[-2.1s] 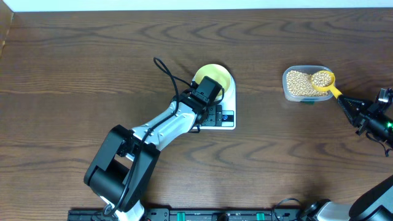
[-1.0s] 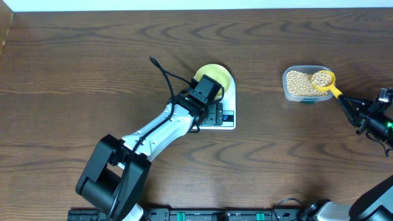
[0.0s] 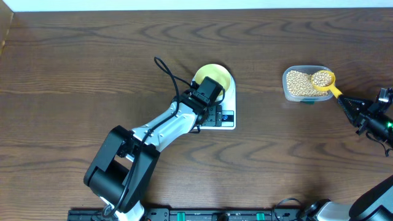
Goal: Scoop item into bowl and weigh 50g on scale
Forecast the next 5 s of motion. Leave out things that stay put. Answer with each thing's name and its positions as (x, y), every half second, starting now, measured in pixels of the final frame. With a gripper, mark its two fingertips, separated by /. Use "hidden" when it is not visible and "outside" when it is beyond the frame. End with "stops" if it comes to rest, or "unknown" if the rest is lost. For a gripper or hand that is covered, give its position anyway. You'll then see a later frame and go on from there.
robot's left gripper: (190, 116)/(215, 117) (190, 115)/(216, 116) (190, 116)/(215, 117) (190, 116)/(215, 117) (190, 116)/(216, 117) (190, 116)/(216, 117) (190, 116)/(216, 117) (188, 118)/(214, 120) (189, 114)/(215, 116) (166, 102)/(194, 98) (163, 105)/(191, 104)

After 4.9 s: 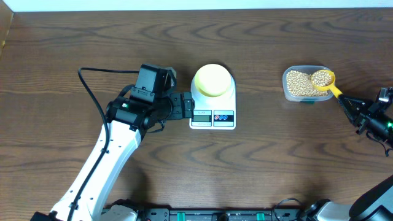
yellow measuring scoop: (325, 83) (325, 82) (325, 80) (325, 81) (321, 77) (316, 73) (314, 70) stops
robot's left gripper: (166, 105)/(193, 104) (155, 105)/(184, 103) (155, 105)/(184, 103) (155, 105)/(184, 103) (155, 105)/(184, 103) (155, 102)/(184, 101) (163, 87)/(191, 83) (181, 102)/(207, 97) (190, 111)/(217, 114) (191, 115)/(217, 121) (189, 115)/(216, 116)
robot's right gripper: (340, 97)/(340, 97) (340, 97)/(340, 97) (340, 95)/(340, 95) (340, 96)/(340, 96) (331, 91)/(331, 91) (328, 88)/(328, 88) (330, 86)/(330, 86) stops

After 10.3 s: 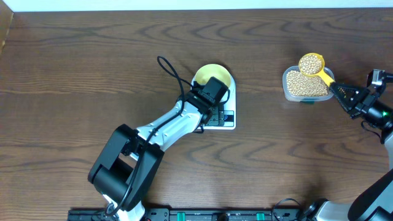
robot's left gripper: (191, 117)/(217, 118) (190, 118)/(217, 118) (188, 113)/(214, 112) (153, 118)/(180, 110) (174, 116)/(201, 112) (182, 121)/(209, 120) (185, 117)/(211, 115) (190, 118)/(217, 116) stops

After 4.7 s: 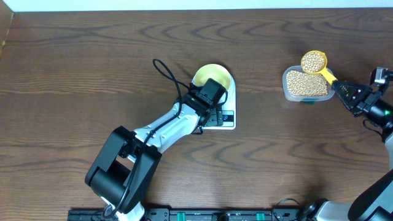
yellow measuring scoop: (317, 66) (317, 66) (317, 66) (317, 66) (317, 66) (317, 66) (319, 67) (315, 56) (281, 49) (251, 49) (237, 58)
robot's left gripper: (189, 119)/(215, 117) (188, 119)/(214, 118) (188, 120)/(214, 118) (191, 112)/(218, 112) (152, 102)/(180, 94) (108, 107)/(132, 89) (94, 110)/(117, 90) (90, 109)/(114, 89) (90, 108)/(113, 88) (97, 104)/(120, 84) (110, 100)/(132, 81)
robot's right gripper: (334, 83)/(334, 83) (334, 83)/(334, 83) (334, 83)/(334, 83) (334, 83)/(334, 83) (334, 83)/(334, 83) (334, 83)/(334, 83) (335, 82)/(335, 82) (328, 72)/(328, 72) (296, 58)/(296, 58) (266, 59)/(266, 59) (249, 69)/(249, 69)

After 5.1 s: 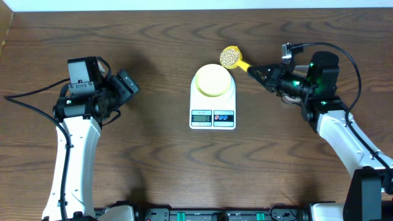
yellow measuring scoop: (235, 60) (232, 62) (230, 64) (230, 64) (230, 64) (230, 64) (230, 63) (228, 65) (225, 68) stops
robot's left gripper: (113, 99)/(135, 81) (126, 97)/(150, 84) (152, 107)/(178, 104) (150, 107)/(179, 112) (174, 111)/(198, 125) (180, 117)/(201, 134) (179, 106)/(202, 121) (174, 105)/(199, 119) stops
robot's right gripper: (248, 70)/(248, 70) (244, 75)/(244, 75) (242, 75)/(242, 75) (242, 75)/(242, 75) (242, 75)/(242, 75) (242, 75)/(242, 75) (242, 75)/(242, 75) (243, 74)/(243, 74) (243, 76)/(243, 76) (236, 80)/(236, 80) (238, 79)/(238, 79)

